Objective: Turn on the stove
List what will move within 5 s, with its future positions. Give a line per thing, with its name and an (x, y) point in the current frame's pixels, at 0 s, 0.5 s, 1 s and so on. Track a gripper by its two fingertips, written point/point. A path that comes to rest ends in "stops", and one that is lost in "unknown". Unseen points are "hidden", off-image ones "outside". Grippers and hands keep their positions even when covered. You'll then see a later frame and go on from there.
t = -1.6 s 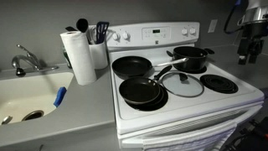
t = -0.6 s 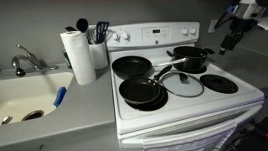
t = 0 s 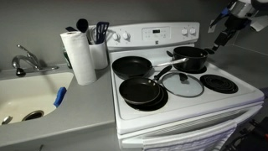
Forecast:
gripper: (222, 45)/(214, 50) (207, 40)/(200, 45) (189, 41)/(187, 43) (186, 36)/(186, 36) (184, 30)/(184, 30) (180, 34)/(180, 34) (174, 39)/(174, 39) (171, 38)/(170, 38) (168, 36)/(168, 36) (166, 36)/(166, 36) (165, 36)/(165, 36)

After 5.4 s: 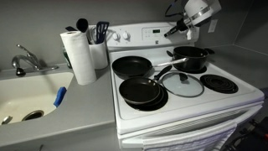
gripper: (165, 36)/(165, 36) (165, 36)/(165, 36) (165, 36)/(165, 36) (165, 36)/(165, 36) (165, 36)/(165, 36) (165, 36)/(165, 36) (165, 36)/(165, 36) (165, 36)/(165, 36) (163, 36)/(162, 36) (162, 40)/(162, 40) (169, 43)/(167, 45)

